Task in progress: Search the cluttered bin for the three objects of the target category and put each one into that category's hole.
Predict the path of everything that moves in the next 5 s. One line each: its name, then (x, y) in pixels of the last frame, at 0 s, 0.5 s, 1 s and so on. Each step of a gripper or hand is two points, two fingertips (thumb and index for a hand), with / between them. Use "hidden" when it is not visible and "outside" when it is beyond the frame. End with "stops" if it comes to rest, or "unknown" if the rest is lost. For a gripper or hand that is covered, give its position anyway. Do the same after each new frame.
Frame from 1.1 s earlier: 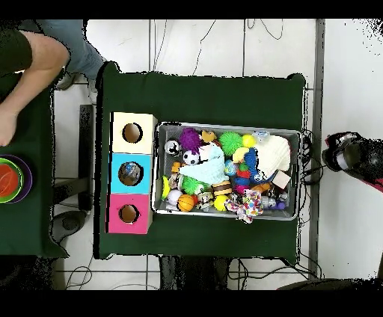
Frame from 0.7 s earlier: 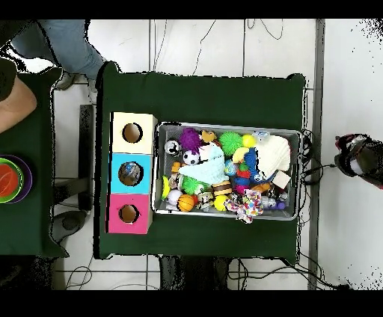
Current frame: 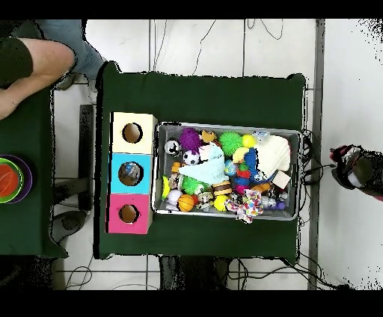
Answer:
orange plastic bowl: (4, 181) (4, 181) (4, 181) (4, 181) (4, 181) (4, 181) (4, 181) (4, 181) hidden (5, 226) (5, 226)
human hand: outside outside outside (0, 104)/(1, 115) (0, 91)/(2, 104) (0, 103)/(12, 116) (1, 133)/(9, 144) (10, 182)/(27, 191) (14, 182)/(24, 185) (7, 178)/(19, 180) outside
gripper: (341, 152)/(350, 160) (321, 152)/(331, 159) (298, 150)/(309, 156) (277, 159)/(289, 164) (268, 158)/(279, 164) (264, 149)/(274, 156) (260, 142)/(270, 149) (262, 143)/(271, 149) (265, 143)/(274, 150) (268, 135)/(277, 142) (270, 125)/(279, 133)

